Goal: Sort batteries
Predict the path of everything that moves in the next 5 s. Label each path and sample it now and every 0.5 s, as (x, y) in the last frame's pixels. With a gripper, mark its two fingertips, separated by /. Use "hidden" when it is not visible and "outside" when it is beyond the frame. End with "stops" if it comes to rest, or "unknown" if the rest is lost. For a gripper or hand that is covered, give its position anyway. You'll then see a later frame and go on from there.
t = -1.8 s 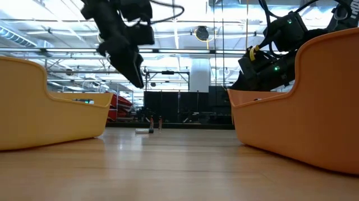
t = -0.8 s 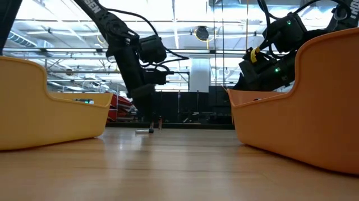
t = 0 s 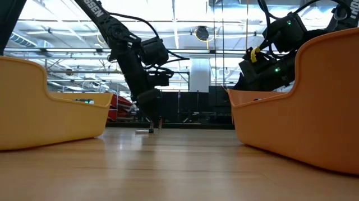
silver and copper battery: (151, 124) (148, 122) (129, 63) hidden hidden hidden hidden hidden hidden hidden hidden
robot's left gripper: (154, 121)/(156, 123) (154, 121)/(154, 122) (144, 61)/(143, 59) (69, 72)/(65, 69) (45, 95)/(41, 93) (41, 103)/(37, 100) (43, 104)/(36, 100) (40, 102)/(33, 98) (107, 76)/(103, 72) (143, 91)/(141, 90) (149, 109)/(151, 110)

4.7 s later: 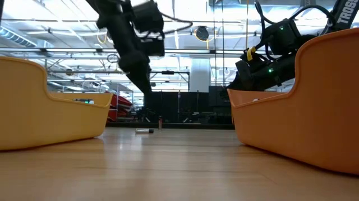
silver and copper battery: (160, 124) (160, 124) (160, 124) (160, 124) (159, 128) (161, 131) (163, 131) (163, 131) (164, 132) (163, 130) (149, 113)
silver and black battery: (144, 131) (144, 131) (144, 131) (144, 131) (144, 131) (144, 131) (144, 131) (144, 131) (144, 131) (142, 131) (132, 131)
robot's left gripper: (150, 96)/(149, 96) (152, 116)/(155, 117) (158, 123)/(162, 127) (164, 121)/(168, 124) (162, 123)/(162, 123) (162, 102)/(162, 102) (164, 118)/(161, 124) (168, 122)/(166, 127) (166, 132)/(163, 136) (163, 139)/(162, 140) (156, 121)/(156, 121)

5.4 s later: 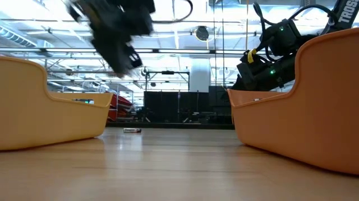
silver and black battery: (132, 131) (132, 131) (132, 131) (132, 131) (132, 131) (132, 131) (132, 131) (133, 130) (133, 101) (98, 85) hidden
robot's left gripper: (125, 78)/(124, 77) (64, 103)/(63, 102) (72, 105)/(65, 102) (113, 85)/(105, 82) (130, 113)/(127, 113) (138, 117)/(135, 119) (134, 131)/(131, 132) (132, 135)/(132, 135) (140, 107)/(140, 106) (94, 75)/(92, 73) (72, 116)/(64, 113)

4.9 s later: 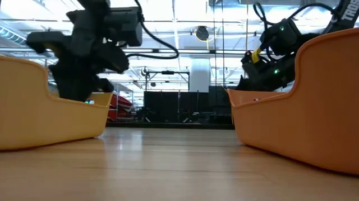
robot's left gripper: (73, 112)/(68, 109) (80, 107)/(68, 105) (95, 92)/(84, 90) (108, 61)/(104, 58) (106, 64)/(105, 63) (105, 54)/(105, 54) (98, 39)/(98, 38) (96, 57)/(95, 57) stops
robot's right gripper: (224, 106)/(226, 108) (241, 80)/(239, 85) (256, 66)/(253, 71) (268, 44)/(268, 44) (274, 31)/(274, 31) (273, 43)/(273, 43) stops

